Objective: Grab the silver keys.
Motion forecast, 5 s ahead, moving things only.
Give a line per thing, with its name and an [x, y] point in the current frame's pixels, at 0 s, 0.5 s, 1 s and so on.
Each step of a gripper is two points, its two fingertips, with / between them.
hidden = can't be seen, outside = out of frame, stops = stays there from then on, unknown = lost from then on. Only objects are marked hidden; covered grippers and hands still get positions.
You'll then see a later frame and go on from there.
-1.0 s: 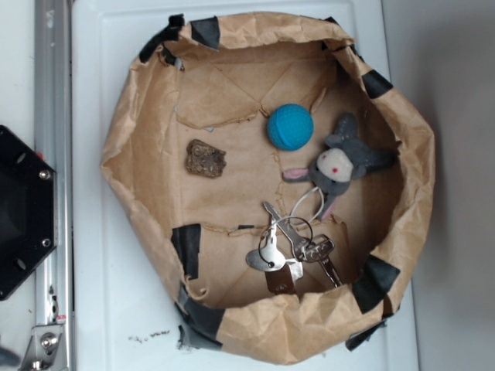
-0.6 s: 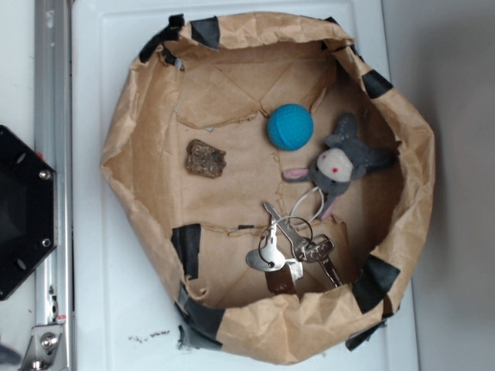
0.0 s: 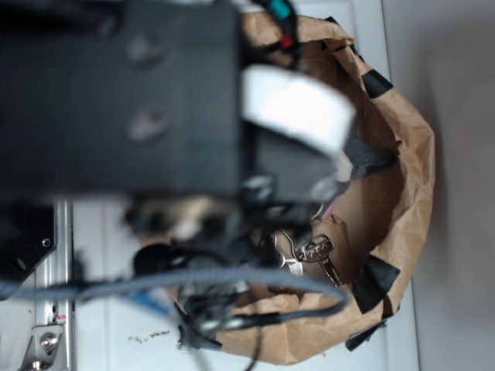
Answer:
black robot gripper: [174, 224]/[263, 224] [204, 191]/[279, 191] [240, 197]/[302, 197] [240, 197]/[302, 197] [247, 199]/[309, 199] [255, 212]/[309, 212] [262, 222]/[311, 222] [270, 225]/[316, 225] [278, 228]/[321, 228] [282, 229]/[302, 229] [282, 226]/[293, 226]

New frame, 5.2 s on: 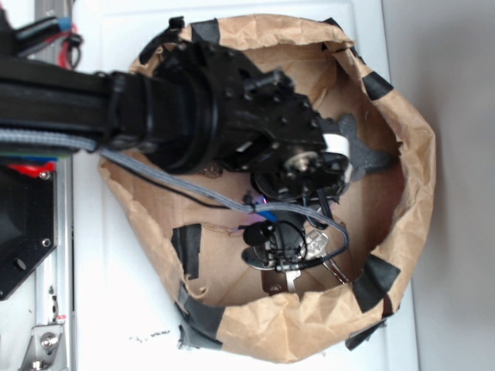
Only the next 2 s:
silver keys: [288, 252] [284, 249] [279, 249] [290, 193] [317, 128]
black robot gripper: [281, 224]/[290, 224] [270, 216]/[279, 216] [261, 214]/[270, 214] [271, 158]/[281, 158] [298, 87]/[309, 89]

